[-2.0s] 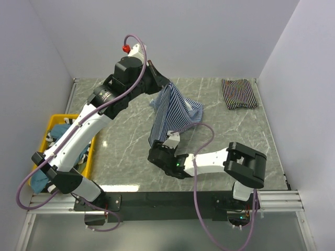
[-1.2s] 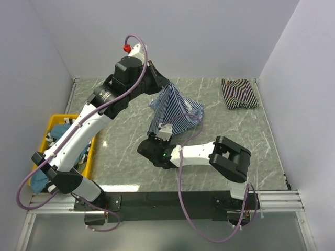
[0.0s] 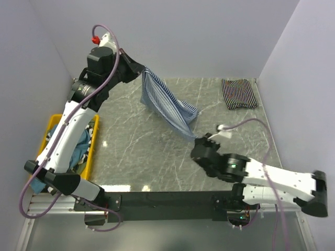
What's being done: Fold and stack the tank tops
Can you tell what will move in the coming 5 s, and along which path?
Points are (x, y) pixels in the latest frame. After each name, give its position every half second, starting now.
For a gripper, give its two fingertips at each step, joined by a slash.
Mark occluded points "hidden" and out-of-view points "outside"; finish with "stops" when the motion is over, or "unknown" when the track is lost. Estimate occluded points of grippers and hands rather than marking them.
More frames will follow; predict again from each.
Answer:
blue and white striped tank top: (168, 105) (172, 100) (174, 108) (168, 68) (166, 103) (165, 128) (165, 131) (169, 131) stops
robot's left gripper: (144, 67)/(144, 67) (117, 54)/(117, 54) (127, 50)/(127, 50) (119, 23)/(119, 23) (132, 124)/(132, 124) (130, 147)/(134, 141) (124, 130)/(129, 125) (124, 112)/(129, 106) (127, 112)/(132, 107) (127, 113)/(132, 110) (128, 113)/(131, 111)
robot's right gripper: (197, 138)/(197, 138) (238, 81)/(238, 81) (212, 45)/(212, 45) (215, 18)/(215, 18) (203, 123)/(203, 123) (203, 143)/(210, 145) (190, 155)/(197, 157) (204, 148)/(211, 152) (161, 155)/(168, 155) (134, 169)/(141, 167) (138, 174)/(138, 174)

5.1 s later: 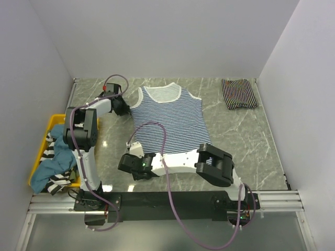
blue and white striped tank top: (171, 131) (173, 131) (174, 131) (170, 133) (168, 136) stops
robot's left gripper: (128, 113)/(130, 111) (126, 119)/(128, 118) (128, 123)/(132, 119) (130, 119)/(130, 119) (116, 120)/(116, 120) (136, 110)/(136, 110) (149, 109)/(149, 109) (148, 111)/(154, 108) (132, 115)/(134, 113) (123, 107)/(126, 104) (130, 96)/(135, 93)
robot's right gripper: (139, 174)/(139, 174) (150, 183)/(150, 183) (150, 184)/(150, 184) (150, 182)/(150, 182) (141, 191)/(141, 191) (155, 177)/(155, 177) (172, 175)/(172, 175) (174, 170)/(181, 169) (155, 172)/(161, 171) (125, 179)/(131, 177) (159, 140)/(166, 140)

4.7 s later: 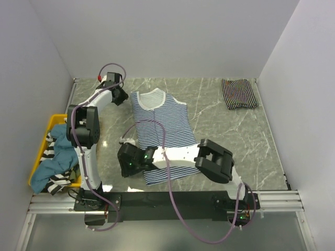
robot's left gripper: (123, 102)/(127, 99) (153, 83)/(159, 80) (174, 106)/(179, 106) (166, 112)/(171, 110) (163, 133)/(168, 131) (164, 144)/(169, 143) (189, 167)/(195, 168) (193, 179)/(200, 182) (190, 182)/(197, 186) (196, 181)/(203, 184) (199, 183)/(199, 184)
robot's right gripper: (123, 174)/(129, 172) (180, 136)/(188, 138) (204, 133)/(210, 137) (188, 106)/(192, 109) (183, 105)/(187, 107) (189, 108)/(189, 108) (199, 122)/(199, 122) (201, 119)/(201, 119) (200, 114)/(200, 114) stops

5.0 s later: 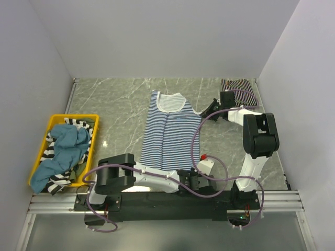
robot's left gripper: (199, 184)/(199, 184) (186, 173)/(186, 173) (173, 173)/(173, 173) (166, 176)/(166, 176) (160, 179)/(165, 178) (177, 153)/(179, 153) (178, 165)/(178, 165) (177, 169)/(177, 169) (175, 171)/(175, 171) (174, 173)/(174, 173) (168, 164)/(172, 164)
robot's right gripper: (201, 115)/(201, 115) (204, 108)/(204, 108) (183, 104)/(183, 104) (175, 107)/(175, 107) (171, 105)/(174, 106) (182, 86)/(188, 88) (187, 97)/(191, 100) (185, 100)/(189, 103) (189, 102)/(189, 102) (185, 89)/(189, 91) (184, 99)/(190, 101)

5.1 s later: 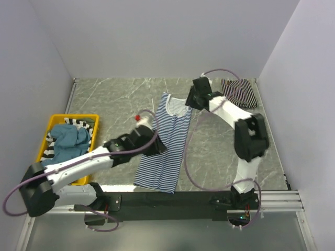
blue and white striped tank top: (166, 144) (166, 144) (166, 144) (166, 144) (167, 148) (168, 144) (169, 139) (169, 134) (170, 129) stops
robot's left gripper: (161, 150)/(166, 149) (129, 172)/(140, 167) (129, 181)/(139, 177) (136, 183)/(138, 182) (142, 188)/(142, 188) (148, 180)/(148, 180) (154, 144)/(154, 144) (156, 129)/(156, 129) (149, 126)/(162, 118) (151, 139)/(151, 139) (150, 146)/(150, 146)
robot's right gripper: (186, 104)/(192, 106) (175, 172)/(182, 172) (173, 190)/(180, 190) (170, 190)/(175, 191) (180, 192)/(180, 192) (185, 189)/(185, 189) (185, 151)/(185, 151) (185, 131)/(185, 131) (181, 119)/(187, 120) (167, 125)/(168, 125) (156, 131)/(157, 131)

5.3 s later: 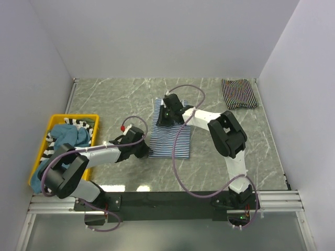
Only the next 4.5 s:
robot's left gripper: (152, 151)/(152, 151) (151, 151)/(151, 151) (151, 143)/(154, 141) (150, 160)/(157, 156) (149, 162)/(157, 156) (146, 155)/(152, 152) (150, 153)/(153, 151) (146, 158)/(152, 154) (144, 155)/(149, 153) (164, 130)/(165, 130)
robot's right gripper: (157, 125)/(159, 125) (163, 116)/(167, 117) (173, 131)/(178, 132) (186, 151)/(193, 151) (186, 157)/(190, 157) (185, 158)/(191, 159) (185, 156)/(189, 157) (185, 155)/(189, 157) (186, 149)/(192, 150) (171, 128)/(172, 128)

